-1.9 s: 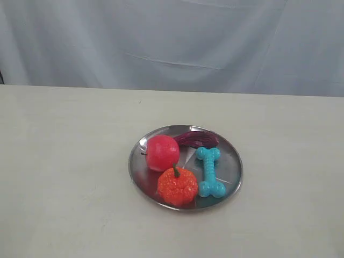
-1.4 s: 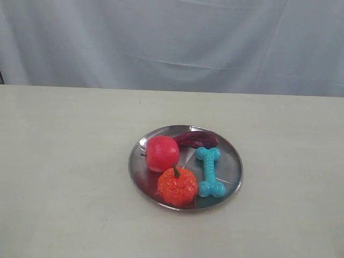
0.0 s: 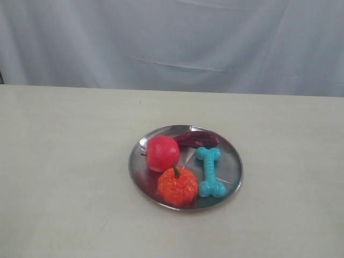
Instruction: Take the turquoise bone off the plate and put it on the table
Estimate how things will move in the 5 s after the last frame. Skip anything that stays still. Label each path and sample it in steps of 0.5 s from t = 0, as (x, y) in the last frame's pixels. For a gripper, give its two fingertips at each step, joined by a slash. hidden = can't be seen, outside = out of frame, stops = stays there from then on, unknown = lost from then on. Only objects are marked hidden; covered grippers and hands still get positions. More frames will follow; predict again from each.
turquoise toy bone: (210, 172) (210, 172) (210, 172) (210, 172) (210, 172) (210, 172) (210, 172) (210, 172) (210, 172) (210, 168) (211, 164)
red apple: (162, 153) (162, 153) (162, 153) (162, 153) (162, 153) (162, 153) (162, 153) (162, 153) (162, 153) (162, 157) (162, 160)
orange toy pumpkin: (177, 186) (177, 186) (177, 186) (177, 186) (177, 186) (177, 186) (177, 186) (177, 186) (177, 186) (181, 188) (185, 191)
purple sweet potato: (196, 140) (196, 140) (196, 140) (196, 140) (196, 140) (196, 140) (196, 140) (195, 140) (195, 140) (191, 140) (188, 140)
robot's right gripper: outside (321, 1)/(321, 1) (261, 30)/(261, 30) (213, 103)/(236, 97) (205, 140)/(224, 135) (207, 166)/(225, 161) (201, 162)/(219, 158) (200, 169)/(218, 165) (201, 169)/(217, 165) (204, 168)/(214, 166) (203, 161)/(214, 158)

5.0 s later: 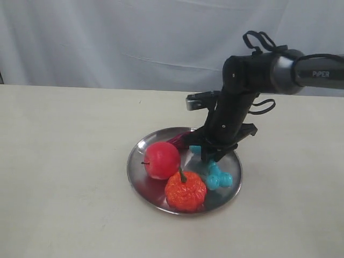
turquoise toy bone: (211, 164) (244, 134) (276, 104) (309, 74) (297, 117) (278, 149) (268, 166) (266, 168) stops
robot's right gripper: (203, 161)/(214, 158) (207, 129)/(218, 127) (228, 86)/(240, 83) (301, 66)/(315, 66) (291, 111)/(303, 111) (272, 145)/(283, 146) (260, 162)/(271, 162) (260, 162)/(271, 162) (278, 108)/(279, 108) outside outside

